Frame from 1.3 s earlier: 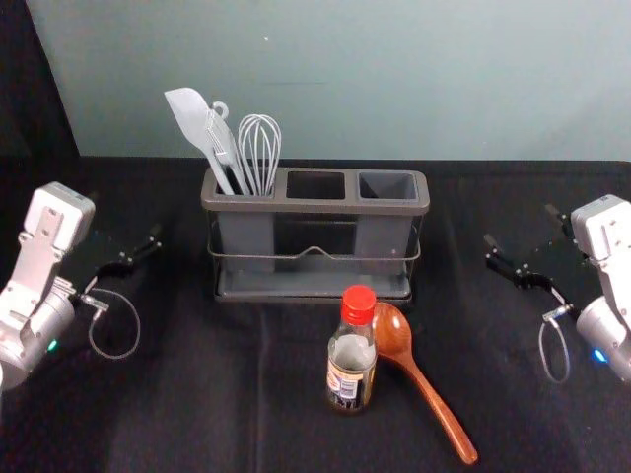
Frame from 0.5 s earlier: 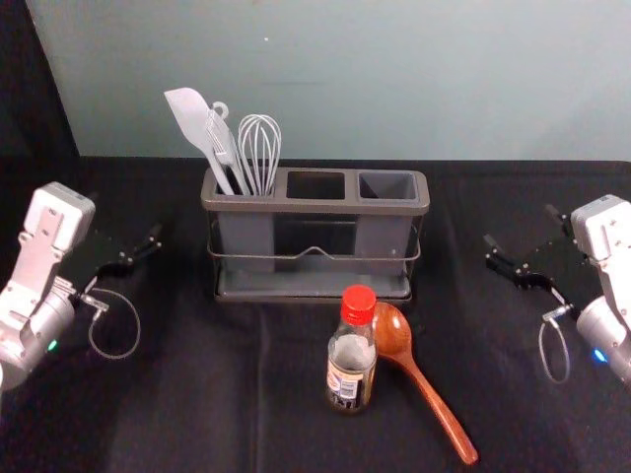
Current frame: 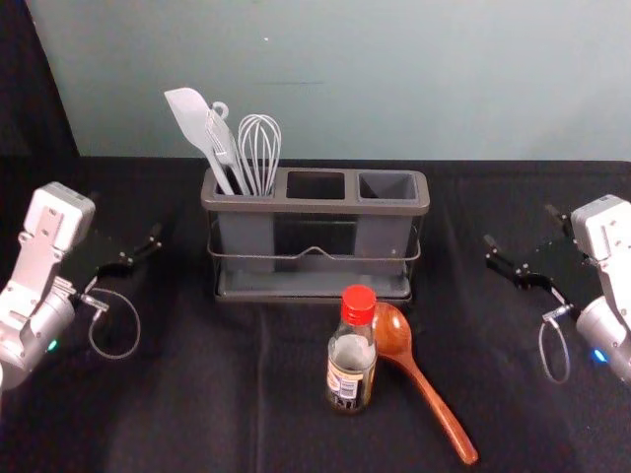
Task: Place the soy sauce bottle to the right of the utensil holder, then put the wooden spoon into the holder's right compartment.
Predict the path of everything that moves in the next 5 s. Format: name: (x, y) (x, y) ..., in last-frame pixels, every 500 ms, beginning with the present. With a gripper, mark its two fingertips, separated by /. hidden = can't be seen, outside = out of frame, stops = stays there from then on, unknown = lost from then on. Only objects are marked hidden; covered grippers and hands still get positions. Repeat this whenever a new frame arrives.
soy sauce bottle with red cap: (352, 355) (352, 355) (352, 355) (352, 355) (352, 355) (352, 355) (352, 355) (352, 355) (377, 341) (408, 324) (446, 306)
robot's right gripper: (493, 241)/(550, 212) (493, 241)/(550, 212) (494, 258)/(551, 224) (474, 301)/(530, 258) (429, 322)/(485, 275) (382, 340)/(440, 290) (328, 315)/(386, 268) (316, 312)/(371, 270) (329, 303)/(360, 278) (361, 284)/(385, 267) (436, 250)/(461, 234)

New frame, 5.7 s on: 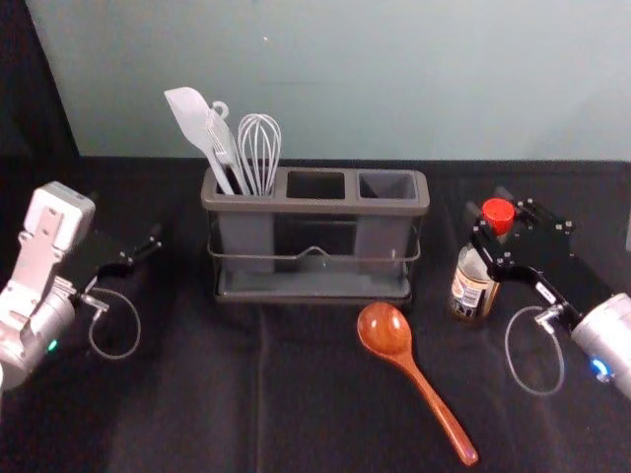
soy sauce bottle with red cap: (480, 264) (457, 239) (448, 230) (444, 233) (440, 237) stops
robot's right gripper: (476, 211)/(500, 199) (457, 185)/(479, 175) (450, 174)/(471, 165) (446, 176)/(476, 165) (456, 160)/(514, 138) (440, 204)/(499, 175) (381, 289)/(438, 254) (371, 304)/(427, 270) (372, 303)/(427, 269) (371, 327)/(426, 294) (372, 353)/(425, 320)

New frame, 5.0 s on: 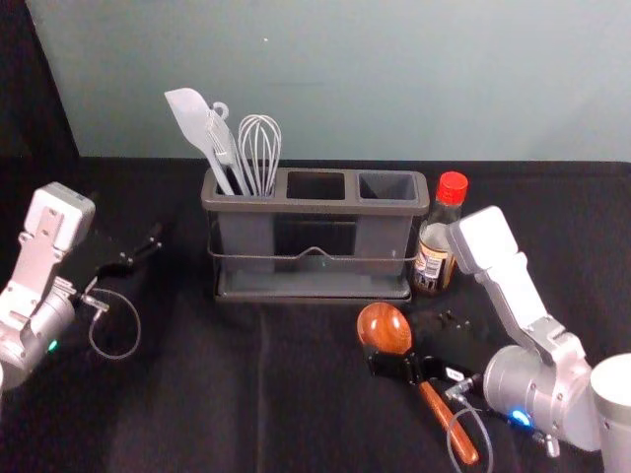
wooden spoon: (411, 371) (411, 371) (411, 371) (411, 371) (411, 371) (411, 371) (415, 367) (422, 358) (434, 328) (442, 267) (444, 253)
robot's right gripper: (372, 353)/(425, 320) (371, 344)/(423, 316) (362, 338)/(412, 311) (357, 340)/(407, 311) (357, 343)/(406, 313) (357, 344)/(406, 314) (363, 341)/(404, 316) (369, 327)/(412, 299) (380, 298)/(425, 267) (395, 228)/(450, 189) (398, 222)/(455, 182)

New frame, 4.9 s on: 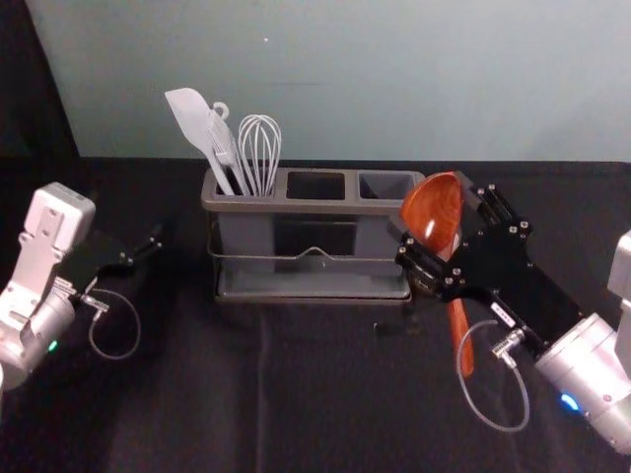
wooden spoon: (444, 253) (443, 250) (438, 228) (416, 169) (402, 114) (387, 59) (384, 93) (382, 124) (382, 145) (381, 163) (380, 175)
robot's right gripper: (398, 222)/(455, 182) (398, 221)/(455, 181) (393, 199)/(450, 158) (368, 141)/(419, 98) (345, 69)/(395, 24) (346, 26)/outside (346, 47)/(400, 11) (352, 84)/(405, 52) (355, 105)/(406, 75) (355, 121)/(405, 91) (356, 132)/(405, 103)

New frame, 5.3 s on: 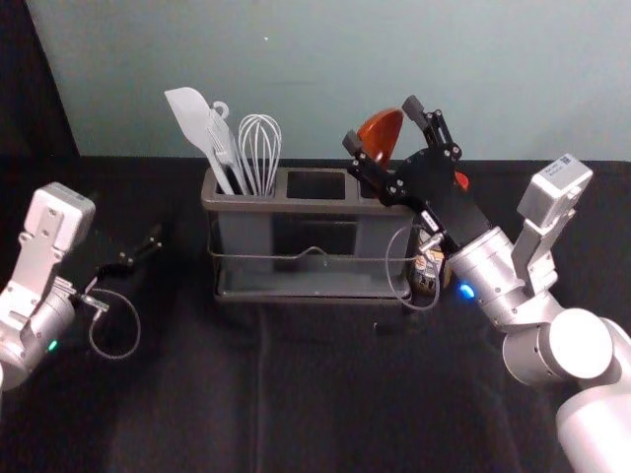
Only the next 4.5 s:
robot's right gripper: (353, 136)/(409, 103) (355, 133)/(415, 100) (365, 99)/(430, 60) (437, 87)/(507, 45) (533, 124)/(604, 92) (523, 202)/(585, 172) (498, 206)/(556, 177) stops

